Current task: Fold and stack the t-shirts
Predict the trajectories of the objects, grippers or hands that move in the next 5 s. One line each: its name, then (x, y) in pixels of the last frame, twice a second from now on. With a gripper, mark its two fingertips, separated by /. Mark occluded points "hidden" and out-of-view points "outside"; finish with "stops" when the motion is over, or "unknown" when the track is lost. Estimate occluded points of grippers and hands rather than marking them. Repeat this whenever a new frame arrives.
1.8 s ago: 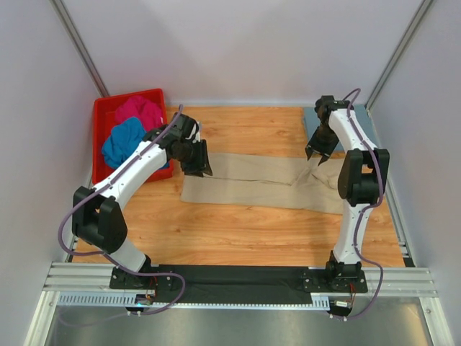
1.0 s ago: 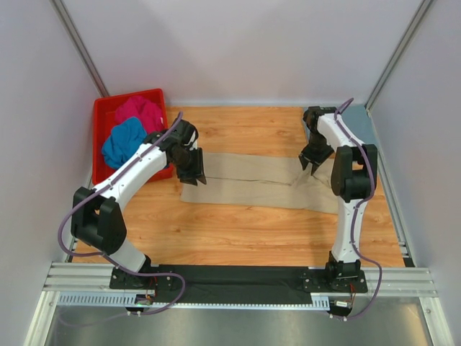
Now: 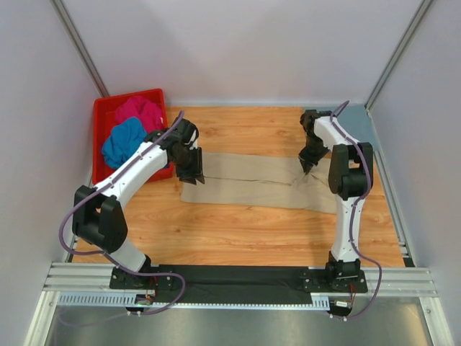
robot's left gripper: (197, 183)/(204, 182) (199, 183)/(205, 181) (199, 182)/(206, 180) (200, 179)/(207, 178) (200, 183)/(207, 182) (200, 186)/(207, 185) (199, 187)/(206, 186) (198, 187)/(205, 187) (194, 192)/(200, 191) (191, 196)/(197, 196) (187, 202)/(193, 202)
robot's right gripper: (308, 173)/(308, 174) (305, 170)/(305, 170) (299, 167)/(299, 167) (295, 163)/(305, 166) (323, 150)/(335, 158) (324, 154)/(337, 161) (322, 155)/(334, 163) (322, 154)/(327, 157) (347, 150)/(352, 154) (343, 195)/(349, 199) (352, 204)/(358, 207)

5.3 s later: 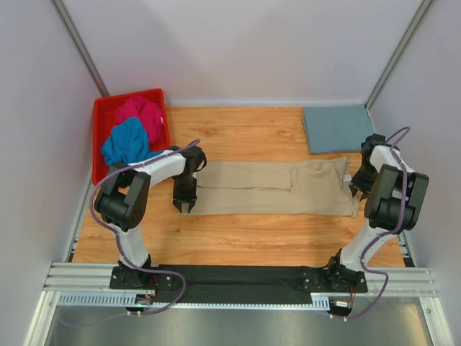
beige t-shirt: (269, 187) (269, 188) (266, 191) (257, 200) (247, 206) (237, 211) (230, 212) (226, 210) stops
red plastic bin: (132, 136) (132, 136) (132, 136) (132, 136) (128, 137) (124, 139) stops
crumpled bright blue t-shirt: (129, 146) (129, 146) (129, 146) (129, 146) (126, 148) (122, 149) stops
robot's left gripper: (182, 211)/(189, 211) (192, 188)/(199, 188) (183, 211)/(189, 210) (171, 237)/(177, 236) (187, 193)/(194, 192) (178, 208)/(184, 207) (168, 216)/(174, 215) (166, 203)/(172, 201) (195, 212)/(202, 211) (211, 224)/(217, 224) (205, 233)/(211, 233)
robot's right gripper: (355, 197)/(361, 200) (330, 167)/(339, 177) (319, 169)/(329, 177) (318, 177)/(330, 187) (306, 178)/(316, 187) (301, 172)/(312, 182) (284, 169)/(295, 177) (271, 157)/(283, 163) (289, 158)/(301, 165) (311, 179)/(321, 187) (314, 176)/(319, 182)

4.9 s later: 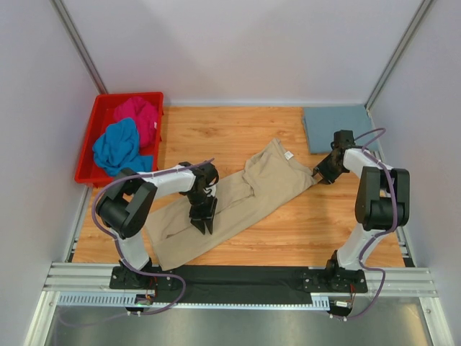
beige t-shirt: (225, 208) (225, 208) (225, 208) (225, 208) (225, 208) (225, 208) (225, 208) (226, 208) (226, 205) (227, 201) (229, 190)
robot's left gripper: (205, 233)/(211, 233) (205, 233)/(211, 233) (204, 233)/(210, 233) (204, 233)/(210, 233) (204, 233)/(210, 233) (203, 234)/(209, 234) (202, 235)/(208, 235) (205, 224)/(212, 224) (200, 214)/(207, 214) (182, 209)/(190, 208) (182, 194)/(189, 193)
robot's right gripper: (314, 176)/(319, 182) (314, 181)/(320, 189) (317, 177)/(323, 186) (315, 179)/(319, 184) (314, 181)/(318, 187) (316, 184)/(317, 184) (318, 179)/(319, 180) (317, 174)/(322, 178) (299, 174)/(308, 184) (294, 172)/(302, 179) (278, 137)/(287, 142)

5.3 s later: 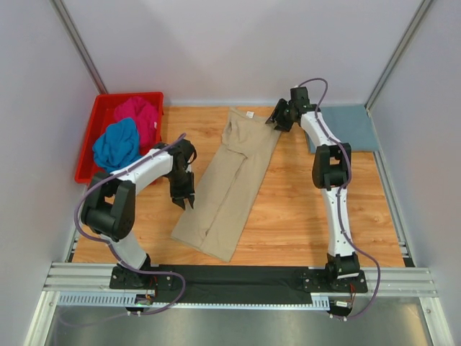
beige t-shirt: (230, 183) (230, 183) (230, 183) (230, 183) (230, 183) (230, 184) (230, 185) (231, 184) (231, 184) (234, 182) (240, 177)
robot's left gripper: (186, 208)/(192, 207) (218, 206)/(223, 207) (223, 220)/(228, 221) (224, 215)/(229, 216) (227, 232)/(233, 233) (228, 233)/(234, 234) (229, 234)/(235, 234) (230, 234)/(236, 234) (230, 234)/(236, 234) (236, 231)/(242, 231) (248, 217)/(256, 216)
robot's right gripper: (269, 123)/(277, 128) (281, 119)/(288, 125) (281, 145)/(289, 153) (280, 132)/(286, 139) (281, 119)/(284, 123) (288, 117)/(288, 117) (289, 116)/(292, 121) (287, 120)/(290, 125) (283, 123)/(285, 125) (283, 118)/(283, 118) (289, 112)/(292, 117)

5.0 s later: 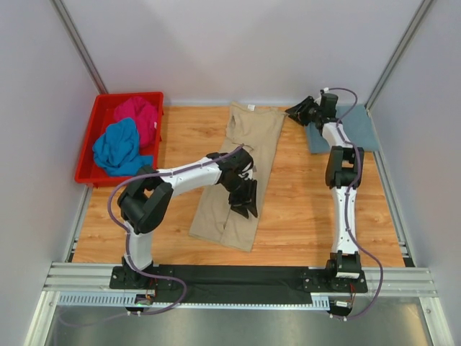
robot's left gripper: (249, 217)/(257, 216) (191, 209)/(201, 206) (184, 229)/(193, 226) (186, 231)/(195, 228) (186, 236)/(191, 235) (189, 234)/(198, 232) (197, 243)/(205, 241) (199, 245)/(205, 244) (202, 247)/(202, 247) (202, 246)/(202, 246) (204, 247)/(210, 245)
robot's right gripper: (288, 112)/(291, 116) (286, 139)/(296, 149) (251, 219)/(264, 224) (244, 240)/(258, 245) (247, 246)/(254, 249) (259, 248)/(259, 248) (266, 252)/(266, 252) (268, 253)/(268, 253) stops

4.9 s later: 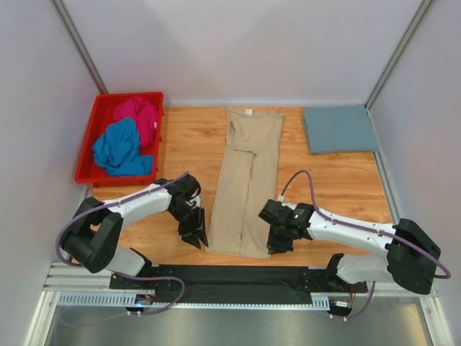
beige t-shirt: (246, 182) (246, 182) (246, 182) (246, 182) (246, 182) (246, 182) (246, 181) (247, 178) (249, 168) (250, 159) (250, 156)
robot's left gripper: (202, 248)/(208, 246) (204, 250)/(210, 248) (206, 253)/(206, 253) (201, 248)/(209, 246) (202, 249)/(207, 248) (205, 247)/(205, 247) (204, 246)/(204, 246) (211, 232)/(211, 232) (224, 199)/(224, 199) (224, 170)/(224, 170) (226, 158)/(226, 158)
robot's right gripper: (270, 252)/(270, 253) (270, 254)/(270, 254) (270, 254)/(270, 254) (269, 253)/(269, 254) (268, 253)/(269, 254) (266, 251)/(266, 251) (266, 250)/(266, 250) (263, 237)/(263, 237) (273, 209)/(273, 209) (269, 171)/(269, 171) (276, 161)/(276, 161)

